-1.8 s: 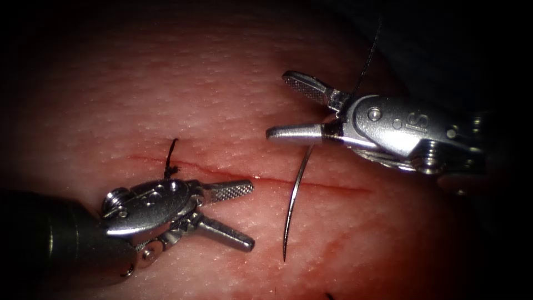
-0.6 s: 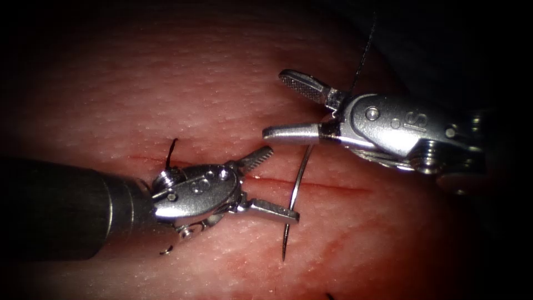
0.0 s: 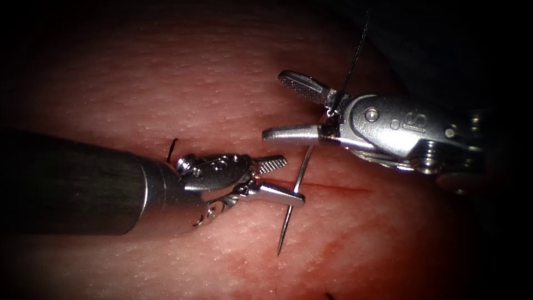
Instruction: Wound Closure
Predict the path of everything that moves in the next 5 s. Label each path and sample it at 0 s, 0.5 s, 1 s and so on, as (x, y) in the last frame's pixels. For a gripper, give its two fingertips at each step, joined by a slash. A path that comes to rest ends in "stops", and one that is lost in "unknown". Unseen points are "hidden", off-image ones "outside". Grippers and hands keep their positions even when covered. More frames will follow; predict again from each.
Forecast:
curved suture needle: (300, 180) (309, 181) (314, 177) (285, 160) (258, 142) (262, 134) (269, 138) (272, 140) (275, 144) (279, 142) (287, 138)
black suture thread: (356, 57) (351, 56) (320, 63) (225, 69) (157, 65) (156, 61) (170, 61) (173, 62) (178, 64) (191, 63) (204, 61)
left gripper: (286, 160)/(304, 200) (303, 174)/(313, 215) (321, 190)/(324, 215) (314, 182)/(314, 191) (301, 158)/(302, 167) (304, 144)/(307, 152) (307, 146)/(310, 154) (311, 148)/(315, 156) (315, 150)/(319, 159) (318, 149)/(322, 157) (304, 136)/(320, 165)
right gripper: (279, 76)/(263, 135) (279, 76)/(263, 136) (277, 81)/(261, 141) (276, 82)/(261, 142) (276, 71)/(258, 133) (271, 50)/(251, 117) (266, 30)/(249, 99) (258, 38)/(245, 108) (253, 54)/(243, 111) (249, 80)/(244, 103) (257, 77)/(252, 101)

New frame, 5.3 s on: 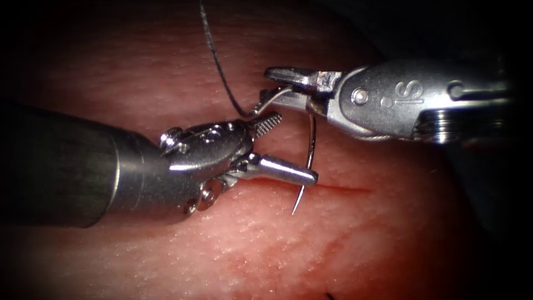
curved suture needle: (296, 133) (305, 119) (313, 106) (290, 75) (266, 69) (258, 66) (247, 70) (233, 78) (224, 90) (219, 103) (218, 122)
black suture thread: (216, 60) (266, 43) (316, 26) (272, 22) (242, 31) (231, 36) (216, 44) (196, 55) (183, 65) (173, 75) (171, 86)
left gripper: (281, 118)/(316, 178) (253, 120)/(277, 184) (226, 122)/(238, 190) (235, 153)/(243, 191) (239, 169)/(245, 191) (230, 181)/(236, 202) (224, 193)/(230, 215) (221, 202)/(227, 224) (219, 206)/(224, 229) (216, 210)/(221, 233) (211, 212)/(216, 237)
right gripper: (266, 73)/(261, 96) (279, 56)/(274, 78) (291, 39)/(286, 60) (266, 18)/(261, 38) (240, 16)/(236, 36) (228, 15)/(225, 37) (216, 21)/(214, 42) (203, 33)/(202, 54) (194, 48)/(194, 67) (189, 63)/(189, 82) (189, 82)/(189, 100)

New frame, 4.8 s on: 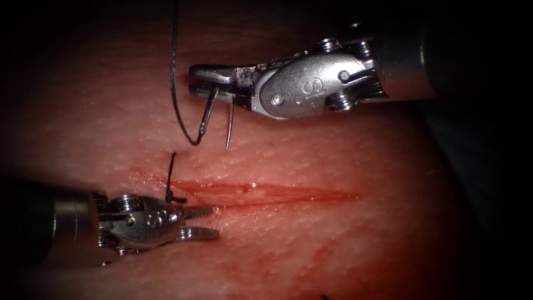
curved suture needle: (219, 111) (216, 138) (206, 172) (212, 187) (219, 184) (224, 154) (229, 125) (230, 100) (226, 103) (222, 119) (219, 130)
black suture thread: (174, 80) (167, 95) (150, 115) (189, 119) (216, 113) (224, 94) (234, 72) (252, 35) (243, 27) (220, 32) (208, 32)
left gripper: (213, 211)/(219, 234) (207, 214)/(212, 240) (205, 217)/(212, 242) (203, 217)/(209, 243) (204, 216)/(210, 242) (209, 211)/(215, 237) (212, 208)/(218, 234) (209, 211)/(215, 237) (207, 213)/(213, 239) stops
right gripper: (190, 71)/(190, 89) (187, 99)/(187, 116) (179, 136)/(178, 152) (190, 158)/(189, 174) (198, 156)/(197, 173) (201, 120)/(199, 137) (204, 84)/(202, 102) (209, 49)/(204, 65) (205, 49)/(198, 63) (197, 63)/(191, 77) (194, 81)/(188, 92)

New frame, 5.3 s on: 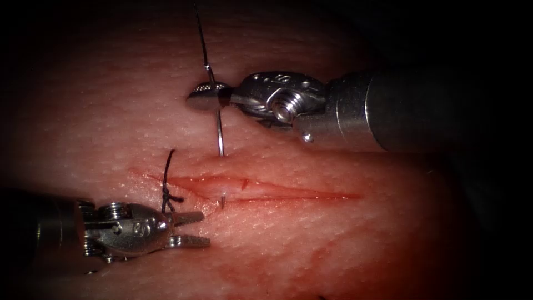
curved suture needle: (217, 137) (219, 154) (222, 156) (224, 157) (223, 157) (220, 170) (215, 193) (215, 186) (216, 182) stops
black suture thread: (201, 32) (205, 41) (215, 43) (224, 44) (230, 44) (231, 49) (227, 60) (228, 57) stops
right gripper: (192, 91)/(187, 102) (193, 107)/(187, 123) (198, 97)/(193, 125) (200, 95)/(196, 124) (198, 102)/(195, 120) (195, 120)/(192, 130) (190, 145)/(187, 155) (190, 139)/(187, 149) (191, 136)/(187, 147) (191, 137)/(187, 148) (203, 133)/(199, 148)

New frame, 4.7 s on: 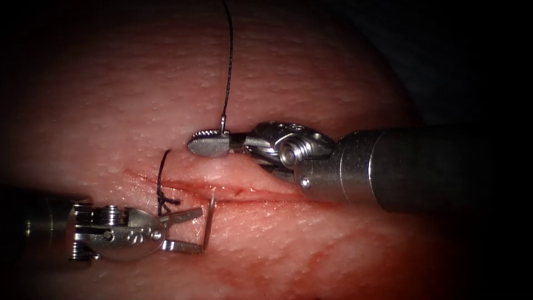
curved suture needle: (216, 182) (221, 179) (225, 177) (225, 176) (226, 176) (226, 178) stops
left gripper: (202, 212)/(204, 249) (217, 210)/(217, 250) (229, 211)/(227, 248) (237, 214)/(235, 240) (243, 217)/(242, 233) (243, 220)/(242, 237) stops
right gripper: (191, 137)/(187, 148) (212, 130)/(207, 149) (228, 127)/(224, 150) (239, 127)/(235, 149) (248, 128)/(245, 150) stops

